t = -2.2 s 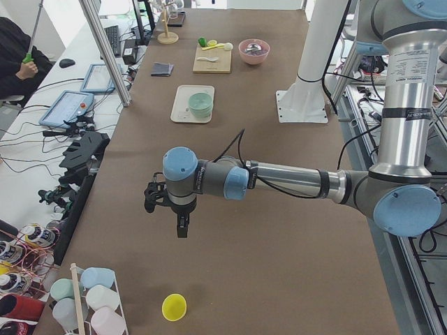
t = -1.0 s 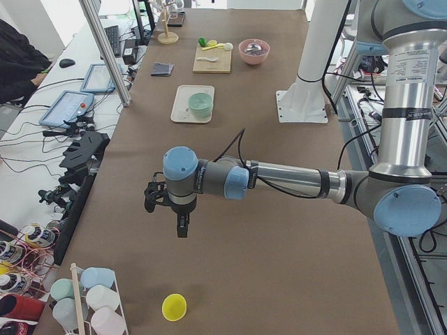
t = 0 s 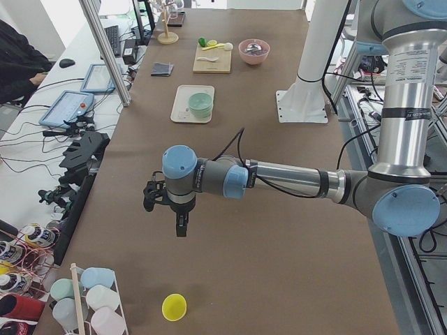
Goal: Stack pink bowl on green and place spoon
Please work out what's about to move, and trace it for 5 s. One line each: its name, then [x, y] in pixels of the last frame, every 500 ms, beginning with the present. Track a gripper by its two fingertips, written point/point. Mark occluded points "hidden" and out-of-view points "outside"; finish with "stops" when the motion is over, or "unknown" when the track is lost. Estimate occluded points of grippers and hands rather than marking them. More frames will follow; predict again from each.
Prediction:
robot's left gripper: [183, 233]/[185, 208] [182, 232]/[184, 207] [181, 231]/[183, 206] [181, 230]/[183, 206] [175, 213]/[180, 189] [174, 185]/[178, 165] [188, 180]/[190, 162] [208, 194]/[210, 176] [211, 193]/[212, 182] [214, 183]/[215, 183] [203, 163]/[203, 162]
robot's right gripper: [213, 3]/outside [212, 3]/outside [212, 3]/outside [212, 3]/outside [212, 3]/outside [212, 3]/outside [212, 3]/outside [213, 3]/outside [213, 3]/outside [212, 3]/outside [204, 5]/[206, 0]

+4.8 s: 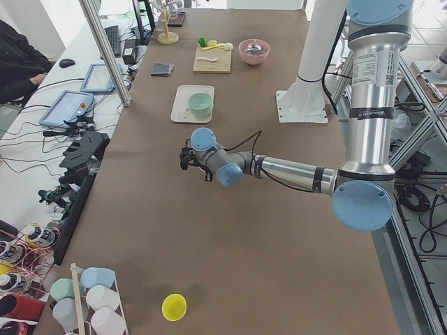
small pink bowl: hidden [184, 123] [185, 111] [185, 97] [186, 85] [187, 86] [189, 88] [192, 92] hidden hidden hidden
white spoon: [208, 59] [208, 59] [208, 59] [208, 59] [208, 59] [207, 58] [206, 56] [203, 52] [200, 49] stops
robot's left gripper: [210, 173]/[211, 173] [189, 136]/[189, 135] [184, 104]/[183, 103] [189, 95]/[188, 95] [189, 95]/[189, 94] [190, 96]/[190, 95] [191, 96]/[191, 95] [194, 101]/[194, 100] [197, 105]/[197, 105] [203, 105]/[203, 104] [203, 106]/[203, 105]
robot's right gripper: [208, 2]/outside [201, 21]/[203, 15] [203, 47]/[205, 40] [204, 60]/[205, 53] [205, 63]/[206, 57] [206, 62]/[206, 60] [204, 60]/[204, 59] [199, 53]/[199, 52] stops

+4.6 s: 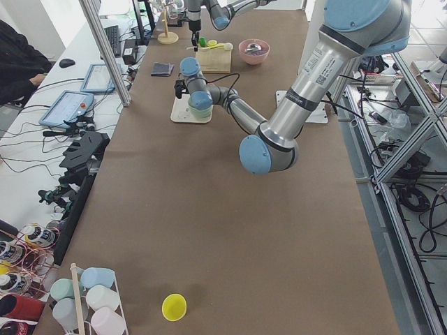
white spoon: [199, 49] [199, 49] [199, 49] [199, 49] [198, 49] [194, 49] [194, 59] [197, 78] [196, 88] [195, 97] [194, 98]
robot's left gripper: [203, 105]/[203, 104] [203, 106]/[203, 105] [202, 106]/[202, 105] [200, 106]/[200, 106] [199, 109]/[199, 103] [191, 106]/[189, 90] [169, 132]/[167, 113] [171, 159]/[171, 139] stops
robot's right gripper: [196, 52]/[196, 51] [196, 52]/[196, 51] [196, 52]/[196, 51] [196, 52]/[196, 51] [196, 52]/[196, 51] [193, 51]/[194, 50] [190, 61]/[191, 60] [193, 80]/[194, 80] [194, 91]/[194, 90] [193, 93]/[194, 92] [192, 88]/[196, 83]

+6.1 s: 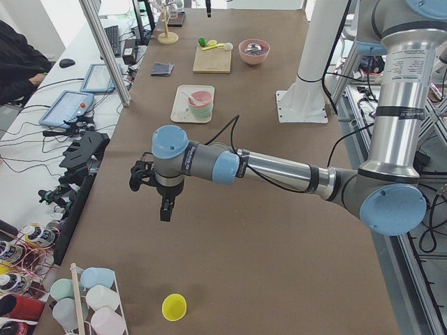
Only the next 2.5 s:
robot's left gripper: [167, 217]/[173, 193] [181, 239]/[185, 214] [182, 245]/[185, 219] [181, 243]/[185, 218] [184, 242]/[187, 217] [187, 237]/[189, 212]
robot's right gripper: [209, 19]/[209, 10] [211, 8]/[210, 1] stops

